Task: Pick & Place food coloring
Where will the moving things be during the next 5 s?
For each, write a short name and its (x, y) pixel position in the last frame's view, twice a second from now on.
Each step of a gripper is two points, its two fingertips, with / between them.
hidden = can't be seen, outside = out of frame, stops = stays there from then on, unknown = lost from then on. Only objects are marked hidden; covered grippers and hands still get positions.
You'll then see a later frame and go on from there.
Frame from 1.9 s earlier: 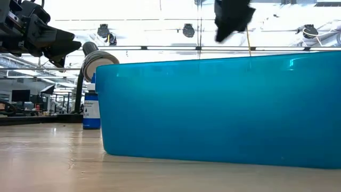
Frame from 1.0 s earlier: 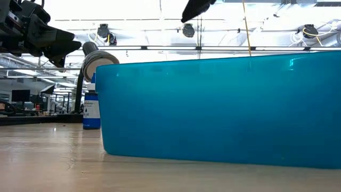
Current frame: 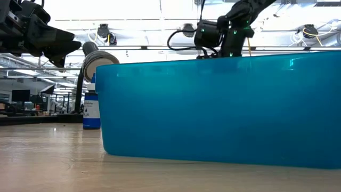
translucent blue plastic bin: (226, 110) (226, 110) (226, 110) (226, 110) (226, 110) (226, 110) (226, 108) (228, 108) (230, 108) (234, 106) (231, 107)
robot's right gripper: (215, 106)/(213, 105) (216, 125)/(214, 123) (214, 128)/(211, 126) (217, 129)/(215, 127) (206, 98)/(205, 98) (181, 84)/(178, 84) (185, 77)/(182, 78) (213, 109)/(209, 109) (224, 139)/(220, 137) (219, 145)/(206, 139) (203, 81)/(195, 90)

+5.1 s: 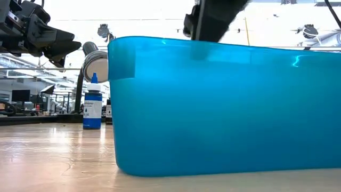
robot's right gripper: (193, 57)/(188, 68) (196, 69)/(199, 70) (199, 91)/(205, 92) (209, 116)/(215, 116) (206, 122)/(212, 121) (207, 123)/(213, 122) (208, 129)/(214, 128) (206, 125)/(207, 124) (181, 69)/(181, 70) outside (140, 75)/(141, 77)

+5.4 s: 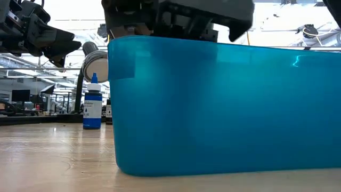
translucent blue plastic bin: (231, 108) (227, 94) (223, 80) (218, 67) (207, 104) stops
robot's right gripper: (163, 136)/(163, 135) (151, 144)/(152, 142) (149, 144)/(150, 142) (142, 142)/(144, 141) (126, 120)/(131, 124) (136, 64)/(139, 74) outside outside outside (263, 18)/(255, 28) (261, 42)/(256, 48)

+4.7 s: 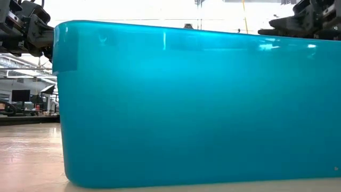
robot's left gripper: (82, 43)/(75, 35) (82, 43)/(75, 35) (82, 39)/(75, 31) (86, 47)/(82, 39) (135, 47)/(134, 42) (190, 77)/(187, 78) (190, 114)/(188, 118) (187, 124)/(185, 129) (184, 126)/(181, 131) (179, 128)/(177, 132) (181, 127)/(179, 130)
robot's right gripper: (267, 23)/(259, 31) (261, 42)/(256, 48) stops

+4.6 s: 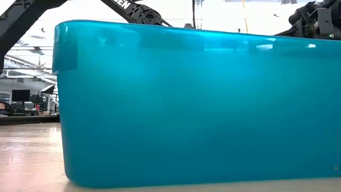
translucent blue plastic bin: (207, 104) (207, 104) (207, 104) (207, 104) (207, 104) (207, 104) (207, 104) (207, 104) (207, 104) (200, 104) (175, 106)
food coloring bottle with white label: hidden hidden hidden hidden hidden hidden (153, 16) (143, 17) (127, 31) hidden hidden
robot's left gripper: (179, 128)/(177, 131) (181, 127)/(179, 130) (181, 127)/(179, 130) (185, 120)/(184, 122) (186, 119)/(185, 122) (179, 118)/(177, 119) (163, 39)/(161, 36) (155, 16)/(147, 8) (135, 52)/(128, 48) (128, 91)/(122, 90) (125, 112)/(119, 112)

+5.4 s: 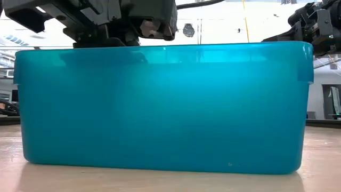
robot's left gripper: (124, 121)/(118, 121) (126, 121)/(115, 120) (136, 102)/(126, 99) (147, 81)/(141, 81) (145, 93)/(142, 93) (136, 96)/(130, 97) (133, 96)/(123, 96) (129, 115)/(119, 117) (134, 127)/(124, 130) (135, 127)/(126, 130) (130, 128)/(128, 129)

